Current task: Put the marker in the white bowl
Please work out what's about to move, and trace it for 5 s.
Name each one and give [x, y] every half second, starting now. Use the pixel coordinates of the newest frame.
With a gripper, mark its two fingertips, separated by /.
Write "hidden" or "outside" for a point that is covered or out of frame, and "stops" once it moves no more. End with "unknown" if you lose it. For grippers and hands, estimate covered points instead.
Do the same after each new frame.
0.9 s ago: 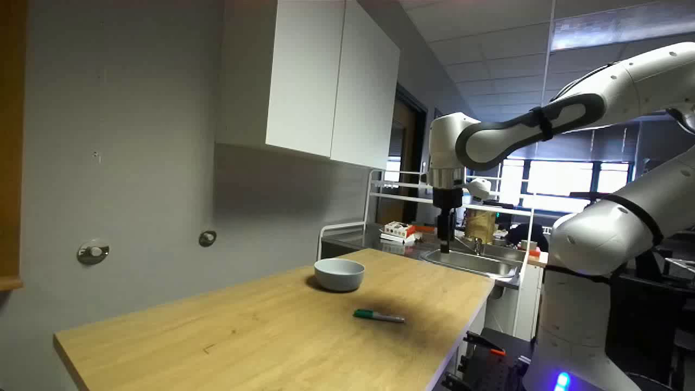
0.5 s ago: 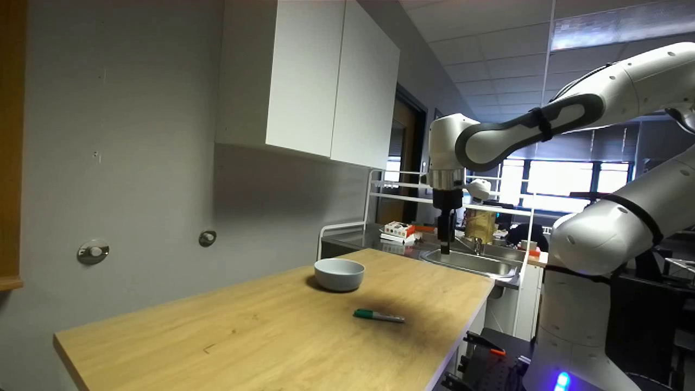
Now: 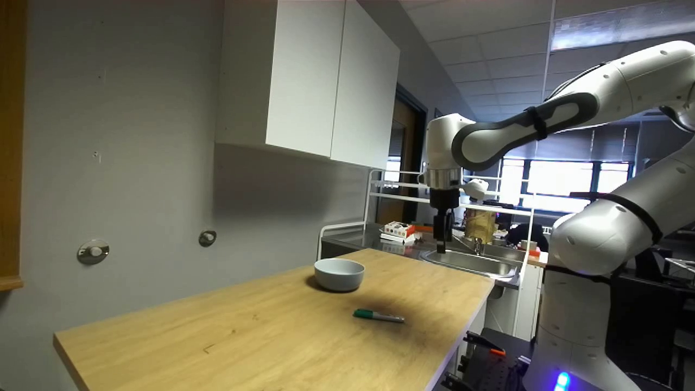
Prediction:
green-capped marker: [379, 316] [379, 316] [379, 316] [379, 316] [379, 316] [379, 316] [379, 316] [379, 316] [378, 313] [377, 309] [371, 284]
gripper: [447, 240]/[441, 251] [422, 252]/[414, 263] [392, 267]/[388, 278] [380, 280]/[379, 292] [378, 285]/[375, 295] [382, 291]/[377, 298] [379, 300]/[372, 309] [378, 311]/[372, 320] [378, 315]/[376, 318] [377, 310]/[376, 312] [370, 291]/[370, 293]

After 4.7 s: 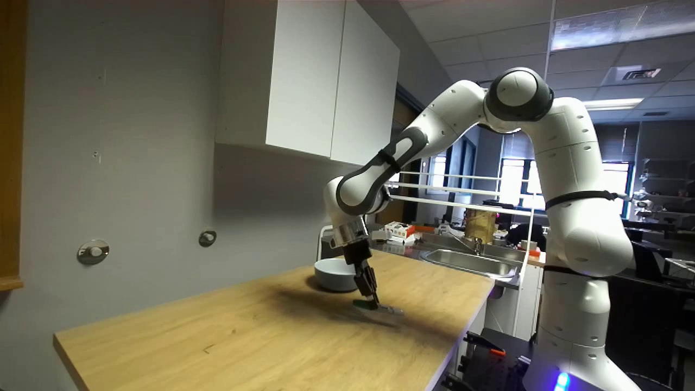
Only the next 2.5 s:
green-capped marker: [377, 307] [366, 264] [354, 225] [337, 223] [324, 240] [321, 249]
gripper: [376, 304]/[375, 306] [364, 269]/[365, 272] [353, 222]/[354, 224] [334, 219]/[336, 220] [320, 239]/[322, 240] [322, 251]/[324, 251]

